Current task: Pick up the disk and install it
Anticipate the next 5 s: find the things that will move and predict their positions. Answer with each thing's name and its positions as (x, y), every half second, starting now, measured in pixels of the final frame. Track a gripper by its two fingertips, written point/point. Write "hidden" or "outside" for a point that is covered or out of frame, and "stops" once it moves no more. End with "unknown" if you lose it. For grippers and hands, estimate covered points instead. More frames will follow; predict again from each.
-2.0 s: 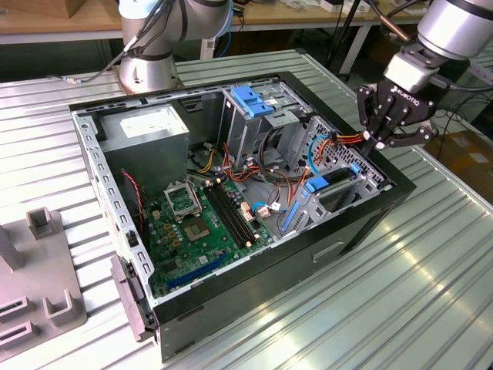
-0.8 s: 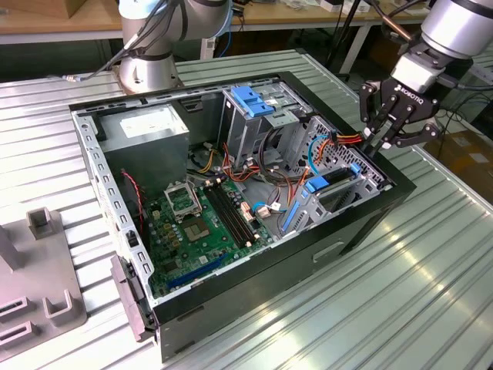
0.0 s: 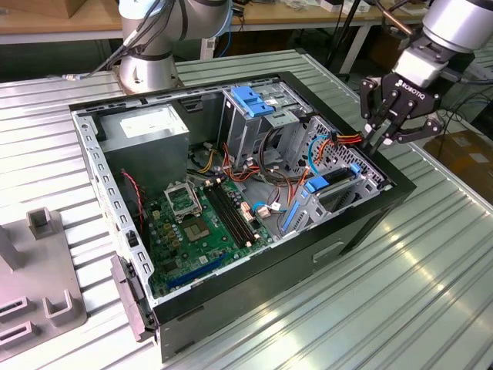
gripper: (368, 142)/(375, 147) (368, 139)/(375, 144) (369, 139)/(376, 143) (370, 138)/(378, 142) (371, 138)/(380, 142) (370, 137)/(382, 143) (367, 135)/(379, 140) (363, 132)/(375, 138) stops

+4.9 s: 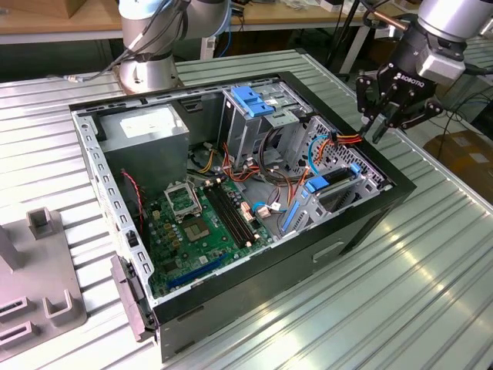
gripper: (363, 132)/(375, 136) (360, 132)/(372, 136) (359, 134)/(370, 137) (356, 130)/(368, 133) (356, 131)/(367, 133) (357, 132)/(368, 134) (358, 133)/(369, 134) (357, 134)/(368, 135) stops

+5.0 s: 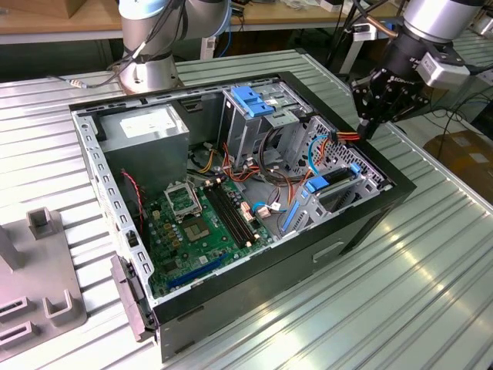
black SATA power connector with colored wires: (361, 136) (359, 137) (357, 138) (357, 138) (356, 139) (354, 140) (352, 142) (350, 143) stops
gripper: (362, 131)/(365, 132) (357, 133)/(361, 134) (357, 133)/(361, 134) (357, 134)/(361, 135) (356, 135)/(360, 136) (355, 135)/(359, 136) (352, 137)/(356, 138) stops

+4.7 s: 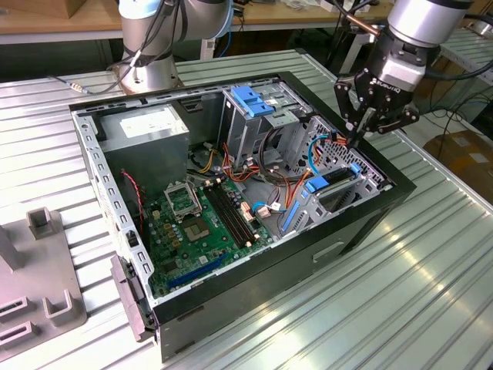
black SATA power connector with colored wires: (348, 144) (348, 145) (348, 146) (347, 148) (347, 149) (346, 151) (346, 153) (345, 153) stops
gripper: (351, 139)/(355, 140) (351, 139)/(354, 141) (351, 140)/(354, 142) (353, 143)/(356, 145) (354, 145)/(358, 148) (353, 147)/(356, 149) (351, 148)/(354, 151) (350, 149)/(353, 151) (350, 150)/(353, 152) stops

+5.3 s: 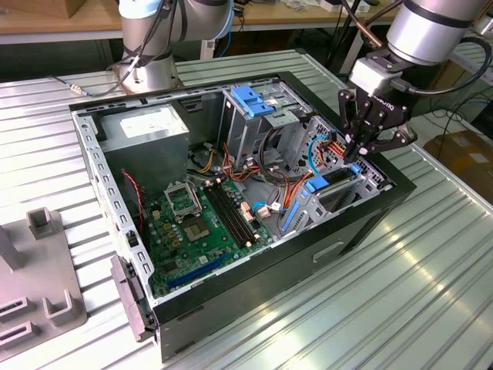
black SATA power connector with colored wires: (345, 157) (344, 159) (343, 160) (342, 161) (342, 163) stops
gripper: (351, 154)/(354, 156) (350, 154)/(353, 157) (348, 156)/(351, 159) (346, 158)/(349, 160) (347, 160)/(350, 163) (347, 161)/(350, 164) (347, 162)/(350, 164) stops

